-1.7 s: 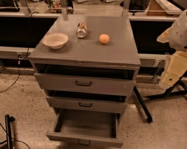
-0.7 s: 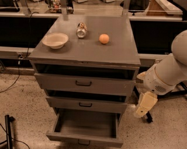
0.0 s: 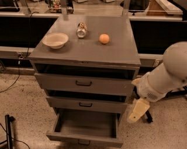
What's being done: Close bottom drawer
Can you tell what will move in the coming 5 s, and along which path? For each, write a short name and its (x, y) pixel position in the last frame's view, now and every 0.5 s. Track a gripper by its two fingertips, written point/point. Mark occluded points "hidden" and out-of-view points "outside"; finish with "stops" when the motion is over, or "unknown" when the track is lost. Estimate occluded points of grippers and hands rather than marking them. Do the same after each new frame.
robot gripper with cream fingers: (132, 82)/(130, 121) (123, 98)/(120, 136) (121, 102)/(117, 141) (113, 105)/(109, 144) (111, 105)/(107, 143) (111, 107)/(107, 144) (110, 116)/(105, 148) (110, 120)/(105, 148) (110, 123)/(106, 148) (107, 124)/(104, 148) (102, 128)/(100, 148)

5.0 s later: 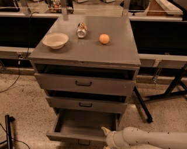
robot gripper with cream fingers: (102, 128)/(100, 148) (100, 135)/(99, 148) (99, 143)/(99, 148) (98, 148)/(99, 148) (98, 148)/(99, 148) (98, 148)/(98, 148) (97, 147)/(97, 148) (96, 147)/(96, 148) stops

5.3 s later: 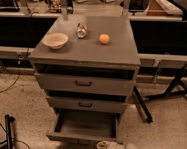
gray drawer with black handle: (86, 128) (86, 127) (86, 125) (87, 124) (87, 123) (87, 121) (87, 119) (87, 116) (88, 115) (88, 114) (88, 113)
robot gripper with cream fingers: (97, 145)/(97, 146) (97, 143)/(98, 144) (97, 141)/(98, 142) (97, 138)/(97, 140) (96, 136)/(96, 138) (94, 135)/(95, 136) (95, 130)/(95, 132) (96, 127)/(96, 128) (98, 124)/(98, 126) (100, 122)/(100, 124) (102, 121)/(102, 123)

